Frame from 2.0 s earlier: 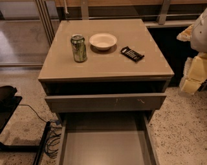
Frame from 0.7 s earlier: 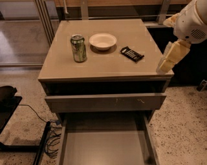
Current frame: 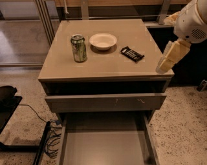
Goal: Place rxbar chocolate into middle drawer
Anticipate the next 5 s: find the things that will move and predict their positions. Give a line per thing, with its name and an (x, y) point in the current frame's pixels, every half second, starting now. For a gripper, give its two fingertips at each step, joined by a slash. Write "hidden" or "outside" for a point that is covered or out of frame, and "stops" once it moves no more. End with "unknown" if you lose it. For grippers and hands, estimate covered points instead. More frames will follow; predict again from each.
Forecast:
robot gripper with yellow fingers: (159, 72)/(164, 21) (149, 61)/(155, 18) (142, 54)/(150, 21) (138, 57)/(148, 30) (134, 59)/(145, 36) (131, 61)/(142, 40) (126, 63)/(139, 44) (126, 63)/(137, 46) (127, 61)/(134, 49) (128, 59)/(133, 51) (129, 57)/(131, 52)

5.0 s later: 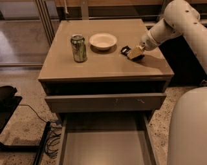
black rxbar chocolate bar: (133, 54) (134, 55) (136, 56) (144, 60) (150, 69) (153, 80) (149, 84) (143, 104) (140, 121) (136, 124) (132, 126)
robot gripper with yellow fingers: (129, 57)/(131, 52) (131, 59)/(133, 53) (132, 60)/(135, 53) (140, 65)/(142, 57) (148, 74)/(151, 64) (150, 85)/(153, 74) (147, 89)/(149, 78) (140, 109)/(142, 97) (137, 128)/(139, 114) (133, 129)/(135, 116) (128, 131)/(130, 119)

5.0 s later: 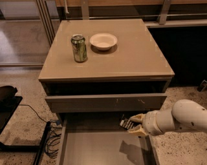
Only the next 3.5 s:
black rxbar chocolate bar: (132, 126) (125, 132) (119, 138) (114, 142) (114, 142) (114, 142) (113, 144) (113, 146)
robot gripper with yellow fingers: (128, 131)/(130, 119) (122, 137)/(124, 125) (116, 143)/(117, 131) (111, 146)/(113, 135) (111, 147)/(113, 136) (110, 147)/(113, 136) (110, 149)/(113, 138) (110, 153)/(114, 135)

